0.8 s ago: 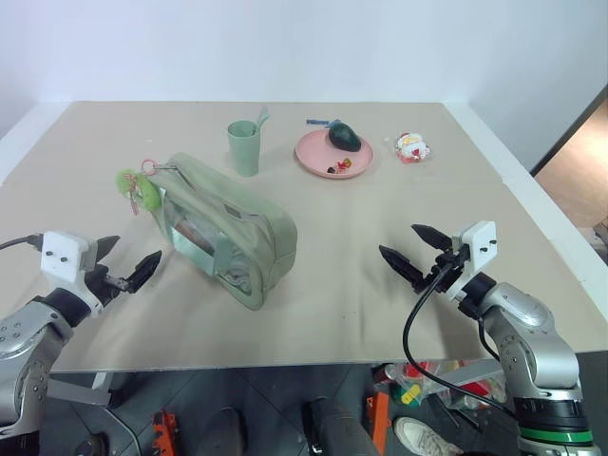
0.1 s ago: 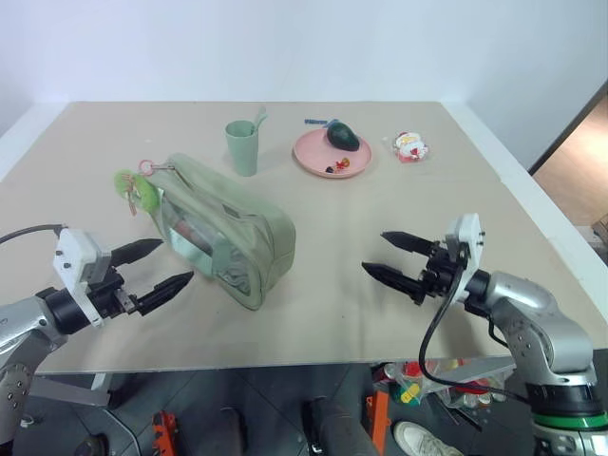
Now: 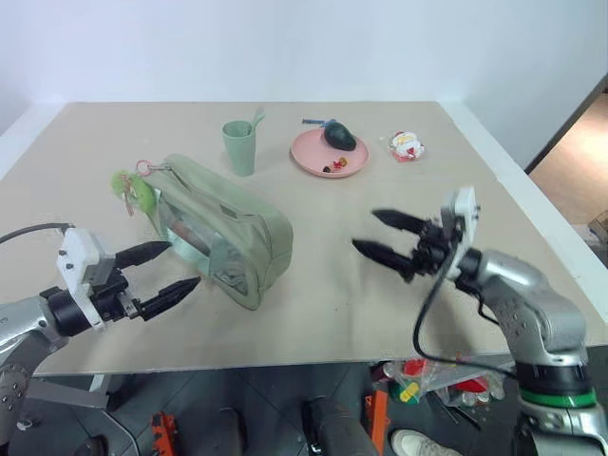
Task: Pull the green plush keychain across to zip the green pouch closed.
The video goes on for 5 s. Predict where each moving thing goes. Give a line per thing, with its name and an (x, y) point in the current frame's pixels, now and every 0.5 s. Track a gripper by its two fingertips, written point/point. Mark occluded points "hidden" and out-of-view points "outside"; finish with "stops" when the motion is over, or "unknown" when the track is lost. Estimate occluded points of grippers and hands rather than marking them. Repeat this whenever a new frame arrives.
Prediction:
green pouch: (224, 229) (225, 228) (235, 232) (261, 229) (278, 225) (285, 223) (296, 218) (305, 215) (309, 214) stops
green plush keychain: (138, 190) (139, 187) (146, 194) (176, 208) (198, 214) (208, 215) (226, 218) (242, 219) (252, 217) (251, 217) (268, 190)
left gripper: (172, 243)/(201, 277) (194, 250)/(220, 291) (210, 251)/(236, 295) (226, 250)/(250, 294) (243, 253)/(262, 300) (250, 255)/(267, 303) (252, 255)/(269, 303) (241, 242)/(262, 287) (216, 215)/(245, 249) (225, 214)/(242, 229) (251, 190)/(255, 193)
right gripper: (371, 211)/(351, 240) (315, 214)/(297, 232) (301, 217)/(287, 230) (324, 192)/(322, 214) (360, 180)/(354, 213) (370, 191)/(355, 222) (375, 193)/(361, 210) (380, 195)/(367, 204) (382, 196)/(370, 206) stops

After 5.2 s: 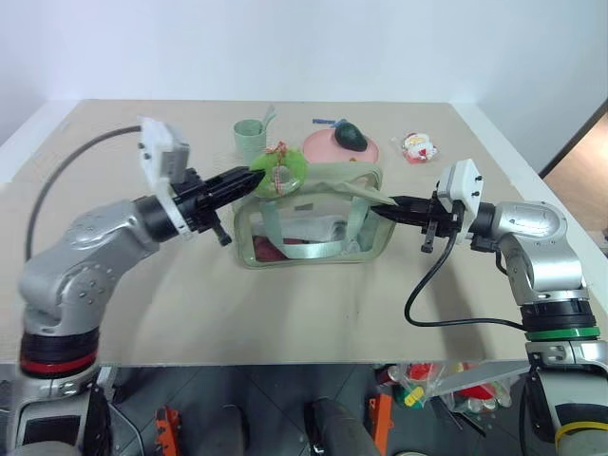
green pouch: (312, 214) (314, 214) (313, 214) (313, 214) (318, 218) (325, 219) (327, 219) (328, 218) (332, 211) stops
green plush keychain: (278, 172) (312, 176) (308, 174) (309, 172) (315, 179) (321, 180) (323, 180) (328, 171) (464, 144) (438, 209) hidden
left gripper: (261, 170)/(266, 173) (295, 174)/(300, 177) (257, 186)/(281, 227) (231, 195)/(258, 223) (246, 205)/(253, 209) (252, 206)/(258, 210) (254, 206)/(259, 209) (255, 203)/(261, 206) (257, 193)/(262, 196) (257, 192)/(264, 195) (244, 192)/(260, 204)
right gripper: (384, 198)/(371, 208) (385, 199)/(371, 209) (386, 200)/(372, 210) (386, 200)/(373, 210) (389, 196)/(376, 218) (339, 139)/(330, 186) (308, 166)/(300, 189) (320, 162)/(311, 171) (463, 123)/(451, 133) (420, 205)/(413, 211) (415, 192)/(397, 208)

